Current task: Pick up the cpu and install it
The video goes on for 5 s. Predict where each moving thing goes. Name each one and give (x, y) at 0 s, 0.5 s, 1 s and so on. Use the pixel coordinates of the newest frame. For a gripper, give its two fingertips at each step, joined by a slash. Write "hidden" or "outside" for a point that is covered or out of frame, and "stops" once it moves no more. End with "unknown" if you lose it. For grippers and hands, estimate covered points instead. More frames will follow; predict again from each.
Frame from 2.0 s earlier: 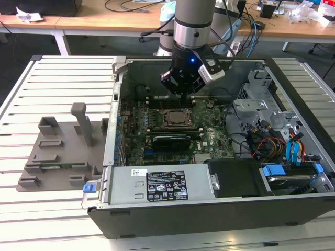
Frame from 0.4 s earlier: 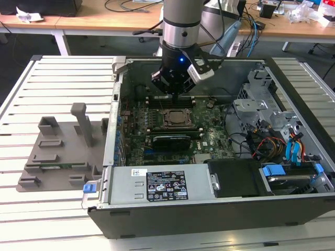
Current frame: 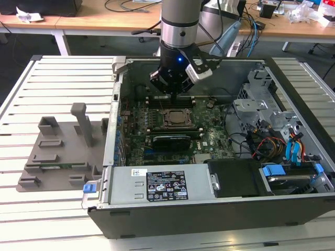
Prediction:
metal CPU socket locking lever: (161, 105) (161, 105) (161, 105) (161, 105) (161, 105) (161, 105) (161, 105) (161, 105) (163, 104) (164, 104) (169, 104)
gripper: (173, 104)/(173, 104) (171, 104)/(171, 104) (168, 103)/(167, 103) (165, 102)/(165, 102) (160, 102)/(160, 102) (155, 100)/(154, 100) (154, 97)/(154, 97) (155, 97)/(155, 97) (158, 97)/(158, 97) (162, 97)/(162, 97) (164, 97)/(164, 97)

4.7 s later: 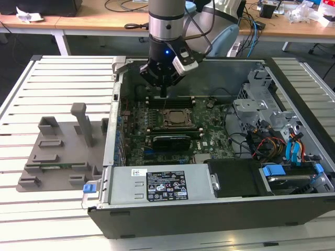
metal CPU socket locking lever: (165, 104) (171, 104) (174, 105) stops
gripper: (163, 97)/(163, 97) (166, 97)/(166, 97) (168, 97)/(168, 97) (168, 97)/(168, 97) (168, 99)/(167, 99) (167, 101)/(167, 101) (167, 103)/(167, 103) (168, 104)/(168, 104) (171, 105)/(171, 105) (175, 107)/(175, 107) (177, 108)/(177, 108)

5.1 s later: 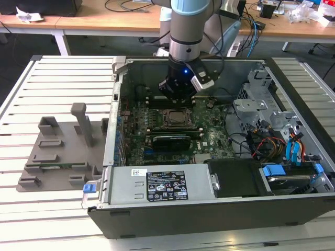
gripper: (178, 108)/(177, 108) (179, 109)/(179, 109) (180, 110)/(180, 110) (182, 110)/(182, 110) (183, 107)/(183, 107) (184, 111)/(183, 111) (184, 113)/(184, 113) (185, 115)/(184, 115) (185, 116)/(185, 116) (185, 116)/(185, 116) (186, 113)/(185, 113)

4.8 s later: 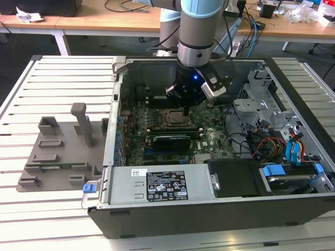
gripper: (185, 115)/(185, 115) (186, 112)/(186, 112) (186, 110)/(186, 110) (186, 110)/(186, 110) (186, 110)/(186, 110) (187, 113)/(187, 113) (187, 115)/(187, 115) (187, 118)/(187, 118) (186, 121)/(185, 121) (186, 126)/(186, 126) (185, 126)/(184, 126)

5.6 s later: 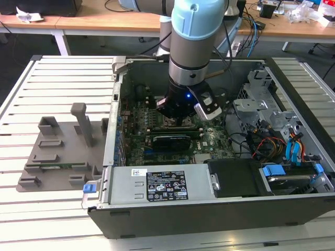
gripper: (179, 124)/(179, 124) (177, 125)/(177, 125) (176, 126)/(176, 126) (176, 126)/(176, 126) (175, 127)/(174, 127) (171, 128)/(171, 128) (167, 129)/(167, 129) (164, 129)/(164, 129) (163, 128)/(162, 128) stops

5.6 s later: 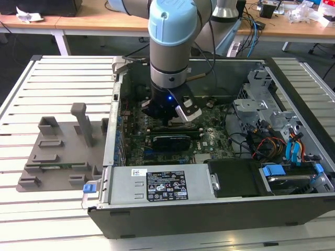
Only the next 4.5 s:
gripper: (166, 125)/(166, 125) (172, 126)/(172, 126) (175, 126)/(175, 126) (177, 126)/(177, 126) (181, 126)/(180, 126) (183, 125)/(183, 125) (185, 122)/(185, 122) (185, 115)/(185, 115) (186, 108)/(186, 108) (187, 104)/(187, 104)

